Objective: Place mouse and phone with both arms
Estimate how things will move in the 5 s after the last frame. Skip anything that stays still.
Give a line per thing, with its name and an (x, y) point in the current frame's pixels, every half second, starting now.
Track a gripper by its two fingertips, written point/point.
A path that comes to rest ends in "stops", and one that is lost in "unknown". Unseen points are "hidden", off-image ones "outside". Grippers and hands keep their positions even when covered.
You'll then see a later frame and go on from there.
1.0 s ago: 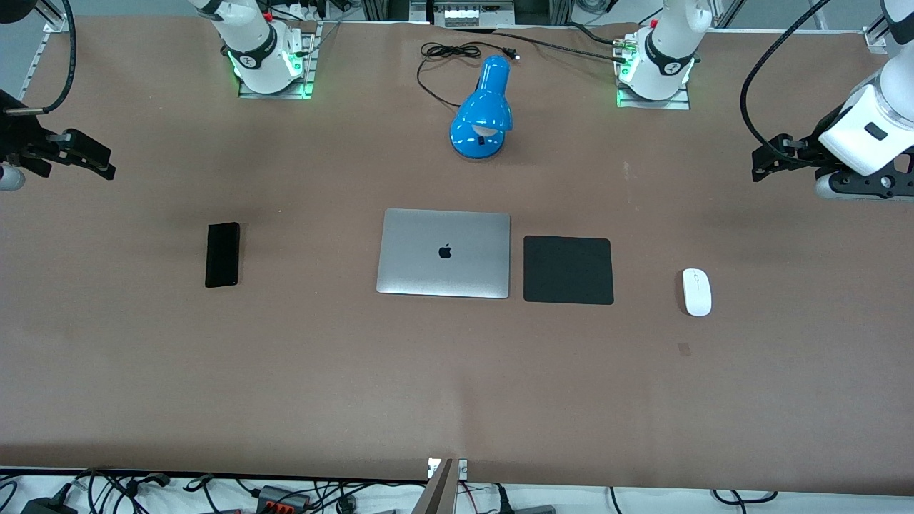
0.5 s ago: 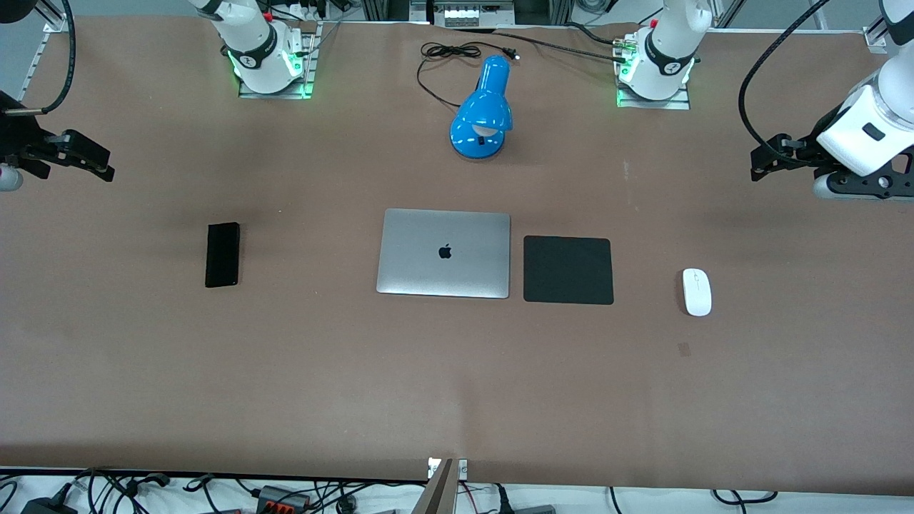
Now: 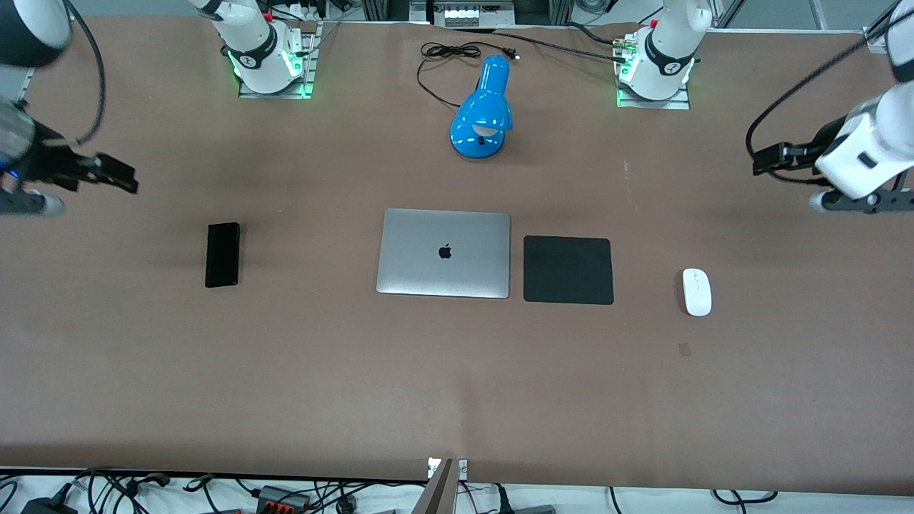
black smartphone: (223, 254) (223, 254) (223, 254) (223, 254) (223, 254) (223, 254) (222, 255) (222, 255) (263, 255) (332, 248) (350, 248)
white computer mouse: (697, 291) (697, 291) (697, 291) (697, 291) (697, 291) (696, 291) (671, 289) (645, 288) (601, 277) (576, 271) (570, 268)
robot's left gripper: (756, 170)/(810, 169) (723, 217)/(770, 217) (692, 264)/(734, 265) (683, 288)/(722, 290) (677, 292)/(715, 294) (679, 291)/(713, 293) (683, 294)/(707, 295) (655, 293)/(681, 296) (586, 274)/(611, 277) (561, 270)/(584, 272) (553, 267)/(585, 270)
robot's right gripper: (79, 187)/(133, 189) (150, 249)/(193, 250) (188, 246)/(226, 247) (202, 250)/(238, 250) (202, 249)/(237, 249) (203, 249)/(238, 248) (207, 248)/(236, 247) (203, 247)/(233, 245) (250, 247)/(281, 247) (317, 240)/(347, 243) (338, 237)/(366, 244)

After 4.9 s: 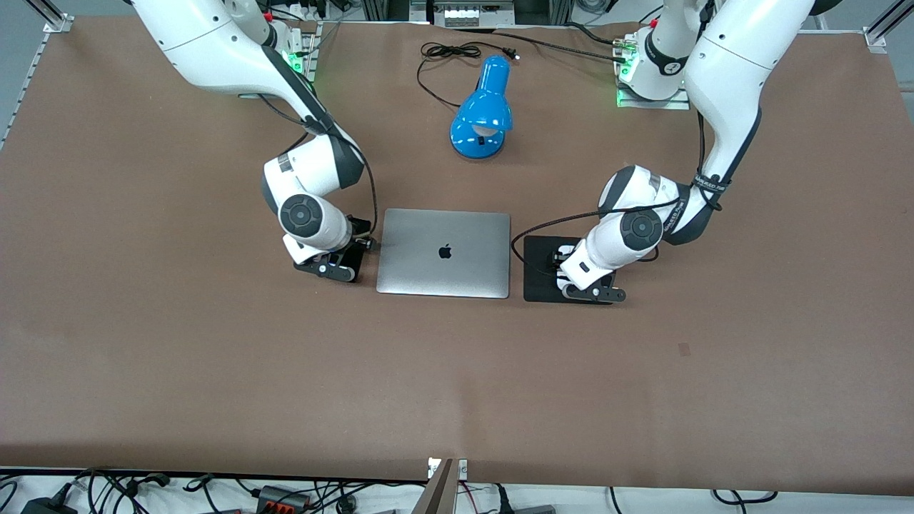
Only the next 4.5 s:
robot's left gripper: (554, 267)/(582, 270) (559, 268)/(597, 271) (631, 257)/(680, 264) (705, 217)/(756, 225) (740, 198)/(794, 205) (766, 179)/(822, 183) stops
robot's right gripper: (335, 238)/(364, 245) (332, 242)/(367, 251) (281, 242)/(325, 249) (153, 247)/(206, 252) (33, 242)/(92, 246) (36, 231)/(96, 232) (49, 196)/(107, 197) (52, 188)/(108, 190) stops

